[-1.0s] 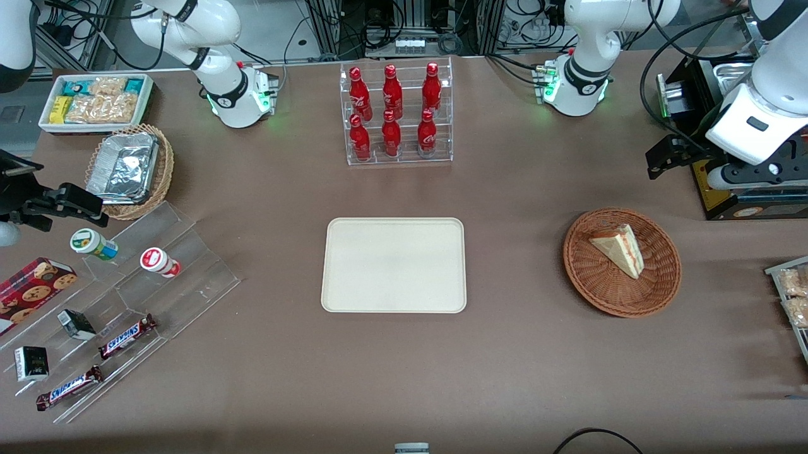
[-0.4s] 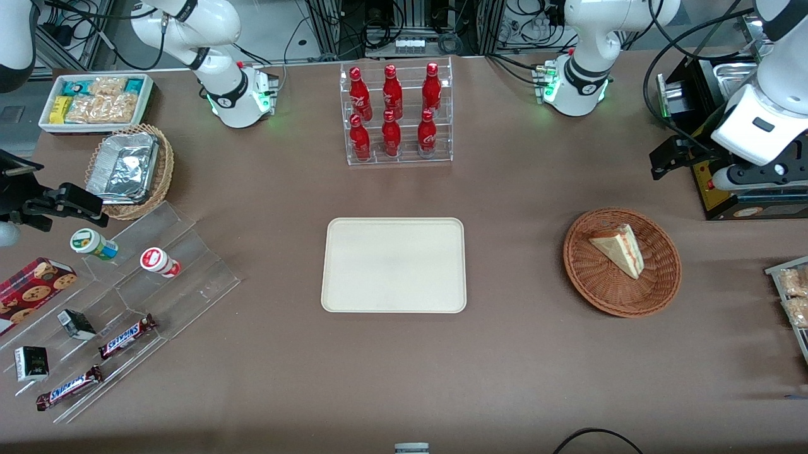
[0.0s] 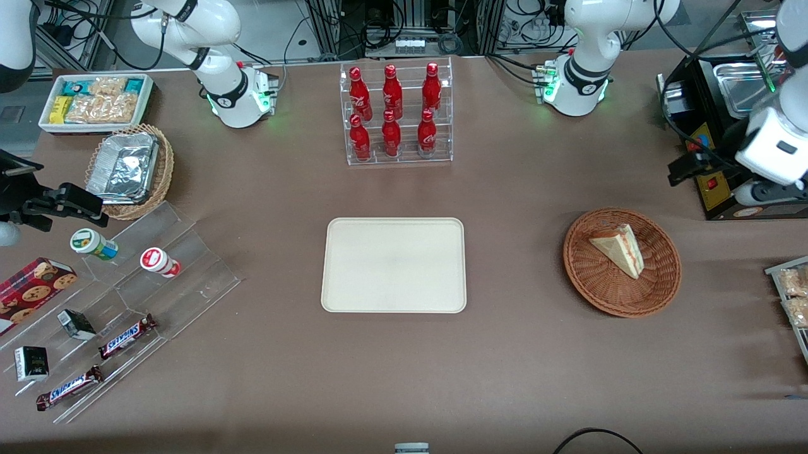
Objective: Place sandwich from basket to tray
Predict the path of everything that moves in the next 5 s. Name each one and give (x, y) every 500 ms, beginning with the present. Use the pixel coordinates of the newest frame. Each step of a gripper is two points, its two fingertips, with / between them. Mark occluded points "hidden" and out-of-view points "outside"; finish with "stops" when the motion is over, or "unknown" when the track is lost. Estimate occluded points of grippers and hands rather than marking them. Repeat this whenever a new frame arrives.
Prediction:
triangular sandwich: (619, 248) (619, 248) (619, 248) (619, 248) (619, 248) (619, 248) (625, 248) (633, 247) (579, 260) (499, 266) (460, 266)
gripper: (674, 182)/(723, 174) (701, 200)/(743, 185) (669, 230)/(701, 211) (642, 249)/(666, 227) (626, 258)/(648, 237) (615, 252)/(637, 230) (612, 247)/(626, 234) (628, 242)/(637, 235) (577, 255)/(588, 250) (497, 259)/(508, 255) (439, 250)/(450, 249)

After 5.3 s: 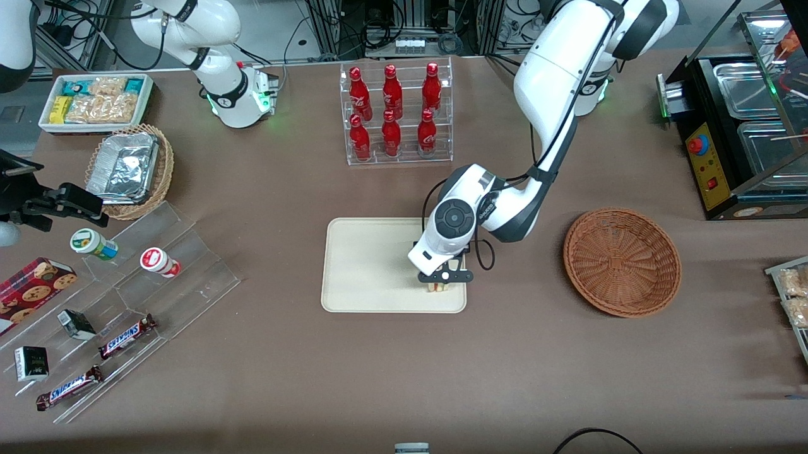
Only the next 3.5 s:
gripper: (433, 255)/(444, 254) (429, 257)/(442, 257) (426, 257)/(443, 257) (423, 269)/(456, 266) (510, 274)/(549, 262) (603, 246)/(642, 231) (625, 199)/(669, 189) (650, 172)/(701, 166)

